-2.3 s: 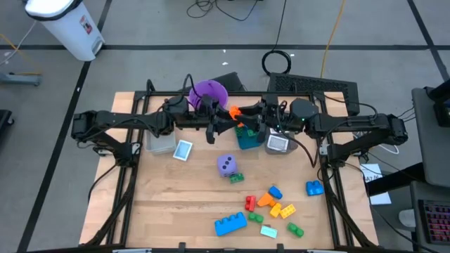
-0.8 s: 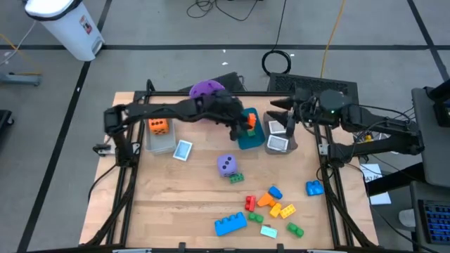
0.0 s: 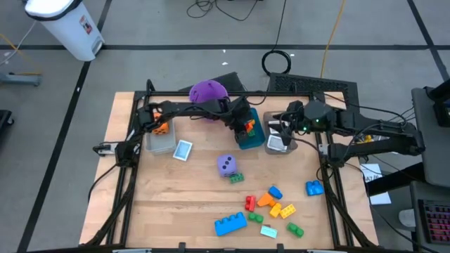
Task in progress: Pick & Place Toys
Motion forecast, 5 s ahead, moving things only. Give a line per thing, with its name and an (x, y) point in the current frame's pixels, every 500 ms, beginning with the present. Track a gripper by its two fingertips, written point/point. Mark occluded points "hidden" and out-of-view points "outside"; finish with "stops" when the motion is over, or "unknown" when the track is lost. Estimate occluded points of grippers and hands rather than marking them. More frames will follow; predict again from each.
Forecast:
robot's left gripper: (244, 128)/(246, 132) (242, 121)/(247, 130) (249, 109)/(251, 118) (220, 98)/(215, 112) (230, 126)/(224, 137) (223, 132)/(215, 142) (220, 126)/(213, 137) (221, 125)/(214, 136) (221, 118)/(215, 128) stops
robot's right gripper: (268, 125)/(272, 117) (266, 123)/(270, 116) (264, 116)/(267, 109) (260, 128)/(261, 120) (257, 165)/(258, 155) (311, 189)/(309, 178) (317, 199)/(317, 189) (314, 191)/(315, 181) (304, 177)/(307, 169) (303, 167)/(304, 165) (299, 167)/(299, 167)

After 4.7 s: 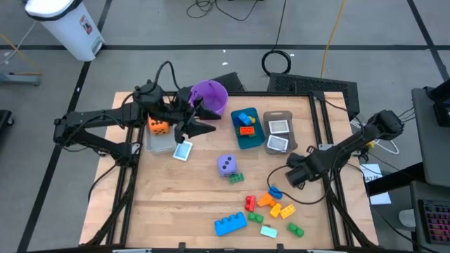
robot's left gripper: (221, 118)/(216, 128) (221, 117)/(216, 128) (221, 117)/(216, 128) (221, 118)/(216, 128) (221, 117)/(216, 128) (216, 125)/(207, 135) (210, 127)/(199, 136) (209, 125)/(197, 135) (210, 124)/(199, 133) stops
robot's right gripper: (302, 167)/(302, 166) (298, 167)/(298, 167) (279, 170)/(282, 167) (258, 172)/(261, 165) (255, 163)/(259, 154) (268, 165)/(275, 157) (283, 168)/(290, 162) (293, 166)/(299, 159) (298, 164)/(304, 158) (301, 162)/(305, 158) (303, 156)/(303, 156)

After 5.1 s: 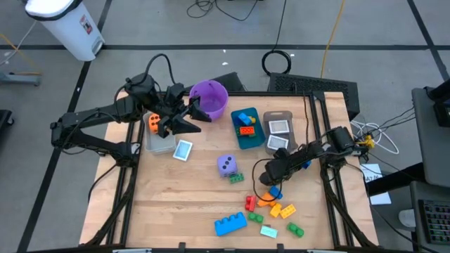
medium blue toy brick: (303, 162) hidden (260, 123) (245, 124) (239, 120) (238, 116) (235, 115) (235, 117) (235, 117) (244, 121) (250, 128)
robot's left gripper: (211, 121)/(201, 130) (211, 120)/(201, 130) (216, 116)/(208, 123) (232, 117)/(225, 123) (235, 113)/(230, 121) (236, 118)/(231, 126) (242, 119)/(237, 126) (240, 121)/(237, 124) (239, 121)/(236, 125) (247, 123)/(248, 128) (251, 125)/(253, 131)
robot's right gripper: (303, 155)/(304, 155) (298, 157)/(298, 157) (264, 119)/(264, 119) (245, 116)/(245, 116) (244, 118)/(244, 118) (244, 108)/(244, 108) (238, 111)/(238, 111) (238, 112)/(238, 111) (259, 106)/(260, 100) (280, 109)/(281, 101) (275, 118)/(278, 111)

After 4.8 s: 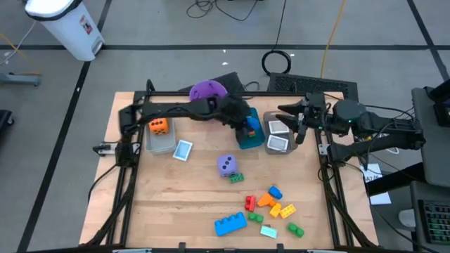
medium blue toy brick: (250, 124) (249, 133) (249, 140) stops
robot's left gripper: (251, 124)/(253, 129) (250, 129)/(253, 134) (250, 133)/(253, 138) (251, 116)/(254, 121) (218, 101)/(221, 108) (216, 137)/(217, 146) (230, 177)/(228, 186) (229, 184)/(228, 193) (230, 181)/(229, 190) (229, 181)/(229, 190) (230, 177)/(230, 185)
robot's right gripper: (275, 114)/(278, 107) (276, 122)/(279, 114) (277, 124)/(279, 116) (277, 123)/(279, 116) (277, 124)/(280, 117) (259, 134)/(261, 130) (244, 179)/(244, 172) (278, 200)/(280, 192) (279, 191)/(283, 184) stops

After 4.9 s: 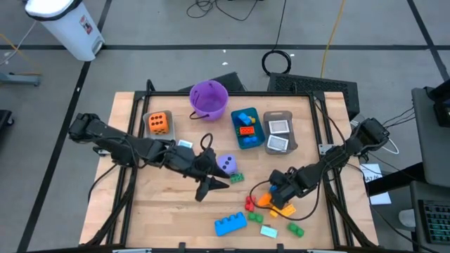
small rounded blue toy brick: (276, 191) (274, 182) (267, 151) (257, 129) hidden hidden hidden hidden (257, 133) stops
robot's left gripper: (230, 177)/(229, 186) (231, 174)/(231, 182) (234, 170)/(234, 178) (239, 164)/(237, 171) (233, 164)/(229, 172) (227, 160)/(222, 168) (227, 161)/(222, 169) (222, 166)/(221, 175) (220, 167)/(222, 176) (232, 161)/(234, 170) (240, 154)/(243, 162)
robot's right gripper: (275, 195)/(281, 186) (271, 187)/(274, 182) (263, 154)/(266, 150) (253, 129)/(256, 126) (249, 129)/(254, 126) (250, 130)/(257, 126) (242, 125)/(249, 121) (241, 142)/(246, 134) (247, 160)/(251, 150) (262, 158)/(266, 147) (279, 161)/(282, 150)

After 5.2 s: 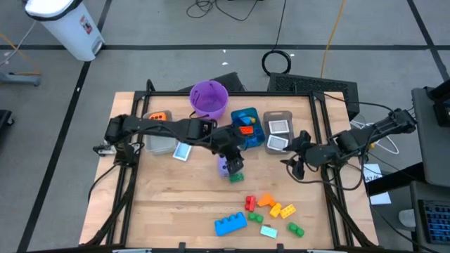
robot's left gripper: (240, 152)/(243, 159) (224, 147)/(232, 163) (225, 154)/(232, 167) (221, 139)/(229, 149) (216, 142)/(222, 153) (219, 146)/(223, 157) (221, 152)/(225, 162) (224, 154)/(228, 163) (223, 156)/(225, 165) (222, 159)/(224, 168) (223, 161)/(224, 166)

